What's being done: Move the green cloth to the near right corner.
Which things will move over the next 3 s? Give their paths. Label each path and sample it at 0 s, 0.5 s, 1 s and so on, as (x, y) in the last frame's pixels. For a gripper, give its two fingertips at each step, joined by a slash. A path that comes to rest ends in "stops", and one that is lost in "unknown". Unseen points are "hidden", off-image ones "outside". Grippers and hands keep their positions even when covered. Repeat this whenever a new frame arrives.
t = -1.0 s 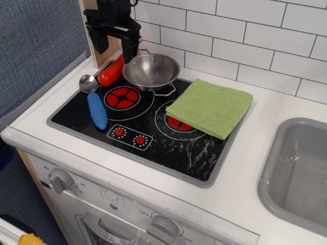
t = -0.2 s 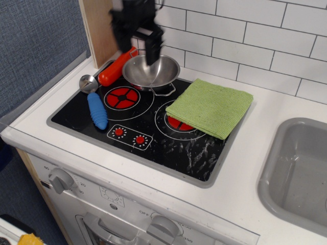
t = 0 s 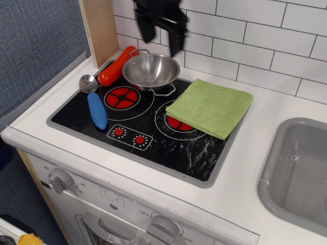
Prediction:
green cloth: (210, 107) (210, 107) (210, 107) (210, 106) (207, 112) (194, 144) (180, 159)
black robot gripper: (148, 42)/(174, 56) (193, 70)/(219, 87) (200, 93)/(225, 112) (198, 101)/(224, 117) (195, 106)/(220, 124) (181, 135)/(207, 156) (166, 148)/(193, 169)

